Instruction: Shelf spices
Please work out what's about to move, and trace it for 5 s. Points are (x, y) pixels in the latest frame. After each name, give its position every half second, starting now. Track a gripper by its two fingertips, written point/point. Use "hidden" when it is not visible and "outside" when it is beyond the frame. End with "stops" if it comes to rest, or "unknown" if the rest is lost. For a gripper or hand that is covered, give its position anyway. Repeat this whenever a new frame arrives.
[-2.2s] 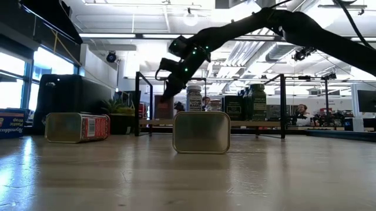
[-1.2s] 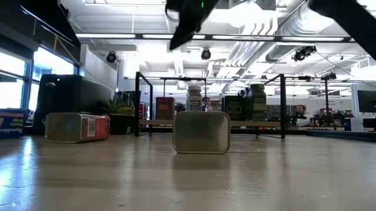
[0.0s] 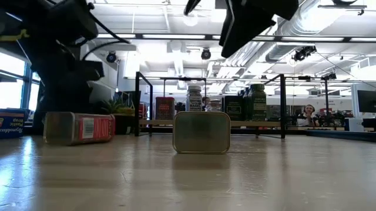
red smoked paprika tin: (79, 128) (82, 130) (85, 131) (69, 131) (65, 131) (65, 131) (65, 131) (77, 127) (92, 121) (104, 117) (101, 115)
robot's left gripper: (87, 127)/(93, 126) (96, 90)/(97, 84) (92, 109)/(92, 105) (85, 99)/(86, 95) (54, 106)/(54, 101) (56, 87)/(56, 82) (27, 123)/(28, 120) (53, 141)/(55, 138) (58, 148)/(61, 146) (29, 121)/(30, 117) (40, 115)/(41, 111)
robot's right gripper: (226, 57)/(222, 46) (148, 64)/(151, 68) (140, 111)/(138, 124) (114, 120)/(122, 129) (112, 118)/(120, 127) (111, 117)/(120, 127) (110, 117)/(118, 126) (106, 84)/(115, 97) (96, 55)/(105, 70) (104, 43)/(112, 55) (106, 102)/(112, 104)

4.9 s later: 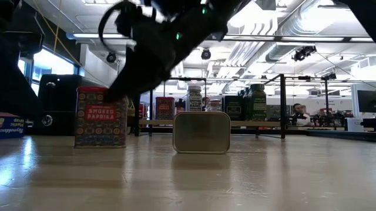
red smoked paprika tin: (101, 117) (103, 106) (134, 71) (161, 88) (169, 104) (169, 107) (169, 107) stops
robot's left gripper: (40, 115)/(41, 111) (41, 114)/(42, 110) (44, 112)/(45, 108) (54, 104)/(56, 99) (56, 104)/(57, 99) (58, 103)/(60, 98) (64, 101)/(65, 97) (64, 101)/(65, 97) (64, 100)/(66, 95) (66, 100)/(68, 95) (67, 100)/(69, 95)
robot's right gripper: (108, 95)/(113, 98) (91, 92)/(99, 95) (131, 41)/(136, 44) (157, 73)/(160, 73) (158, 86)/(163, 84) (165, 79)/(168, 80) (168, 95)/(169, 95) (166, 91)/(166, 90) (176, 91)/(177, 90) (174, 93)/(175, 93) (169, 86)/(170, 86)

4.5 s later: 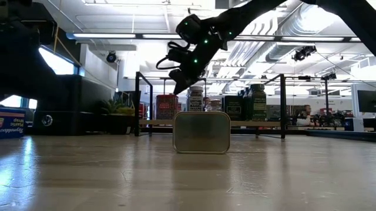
red smoked paprika tin: (201, 132) (201, 132) (201, 132) (201, 132) (201, 132) (201, 132) (203, 126) (190, 113) (172, 104) (160, 113) (160, 118)
robot's left gripper: (66, 100)/(68, 95) (67, 100)/(69, 95) (68, 99)/(69, 94) (68, 97)/(70, 92) (81, 80)/(81, 74) (148, 125)/(151, 122) (182, 131)/(185, 127) (169, 84)/(171, 80) (158, 79)/(161, 75) (137, 93)/(138, 91) (127, 88)/(129, 86)
robot's right gripper: (174, 93)/(175, 93) (169, 86)/(170, 86) (171, 100)/(172, 99) (167, 72)/(168, 72) (214, 12)/(214, 13) (238, 139)/(238, 139) (214, 136)/(214, 136) (200, 113)/(200, 113) (193, 102)/(193, 102) (184, 93)/(184, 93) (201, 91)/(202, 91)

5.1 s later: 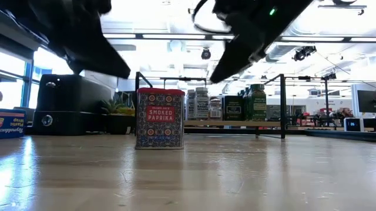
red smoked paprika tin: (160, 118) (160, 118) (160, 118) (160, 118) (176, 97) (172, 102) (169, 107) stops
robot's left gripper: (131, 75)/(132, 73) (159, 70)/(158, 57) (166, 86)/(168, 80) (167, 99)/(169, 99) (182, 78)/(183, 79) (176, 83)/(176, 88) (169, 87)/(170, 93) (170, 74)/(170, 82) (162, 45)/(166, 53) (152, 37)/(155, 44) (151, 37)/(154, 44)
robot's right gripper: (211, 83)/(211, 83) (275, 56)/(277, 59) (281, 49)/(281, 52) (280, 49)/(280, 52) (280, 49)/(279, 52) (280, 49)/(279, 52) (280, 49)/(279, 52) (276, 47)/(275, 49) (219, 62)/(221, 62) (210, 86)/(210, 86) (207, 93)/(207, 93)

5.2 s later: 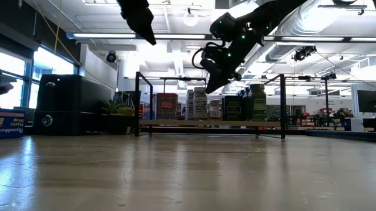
robot's left gripper: (151, 37)/(155, 44) (151, 38)/(155, 44) (151, 38)/(155, 44) (141, 37)/(145, 40) (99, 27)/(100, 17) (115, 39)/(113, 30) (87, 28)/(84, 23) (90, 45)/(88, 42) (90, 45)/(88, 42) (93, 45)/(91, 42) (97, 49)/(96, 46)
robot's right gripper: (206, 93)/(206, 93) (209, 92)/(209, 92) (203, 98)/(203, 98) (221, 72)/(221, 72) (287, 28)/(287, 28) (300, 32)/(300, 32) (312, 19)/(312, 19) (310, 2)/(310, 2) (302, 19)/(302, 19) (316, 35)/(316, 35) (310, 43)/(310, 43)

